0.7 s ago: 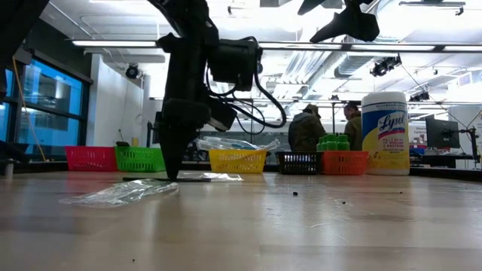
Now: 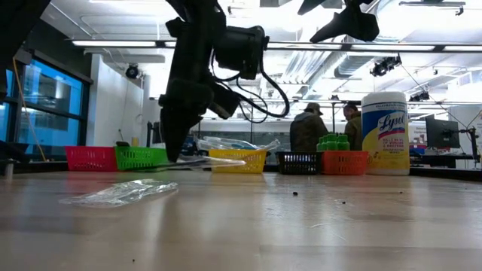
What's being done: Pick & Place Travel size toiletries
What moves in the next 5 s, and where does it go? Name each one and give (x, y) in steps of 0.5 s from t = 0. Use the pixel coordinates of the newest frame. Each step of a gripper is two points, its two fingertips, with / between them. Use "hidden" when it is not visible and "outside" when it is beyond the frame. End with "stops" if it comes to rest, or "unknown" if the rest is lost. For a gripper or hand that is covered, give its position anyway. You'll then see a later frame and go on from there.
black comb in clear wrapper: (185, 164) (169, 145) (154, 126) (153, 129) (157, 137) (159, 142) (160, 145) (161, 149) stops
robot's left gripper: (172, 151)/(172, 151) (157, 142)/(157, 142) (157, 112)/(157, 112) (162, 117)/(162, 117) (162, 123)/(162, 123) (159, 135)/(159, 135) (150, 126)/(160, 127) (153, 96)/(162, 95) (168, 129)/(170, 128) (167, 136)/(167, 136) (181, 141)/(181, 141)
robot's right gripper: (298, 19)/(310, 42) (298, 19)/(310, 42) (298, 19)/(310, 42) (298, 19)/(310, 42) (298, 19)/(310, 42) (298, 19)/(310, 42) (299, 21)/(311, 43) (318, 4)/(327, 27) (317, 8)/(326, 29) (316, 8)/(327, 30) (315, 13)/(326, 33)

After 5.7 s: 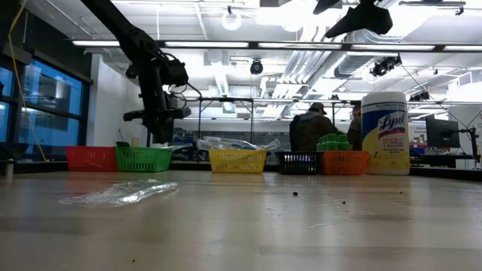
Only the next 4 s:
black comb in clear wrapper: (160, 150) (147, 148) (142, 149) stops
robot's left gripper: (165, 137)/(165, 137) (145, 151)/(145, 151) (159, 119)/(159, 119) (151, 82)/(151, 82) (125, 50)/(125, 50) (116, 65)/(116, 65) (118, 83)/(118, 83) stops
robot's right gripper: (313, 18)/(325, 37) (313, 18)/(325, 37) (314, 17)/(325, 36) (314, 26)/(321, 51) (336, 42)/(342, 65) (354, 65)/(358, 89) (353, 75)/(356, 98) (354, 91)/(357, 110) (354, 91)/(357, 110)

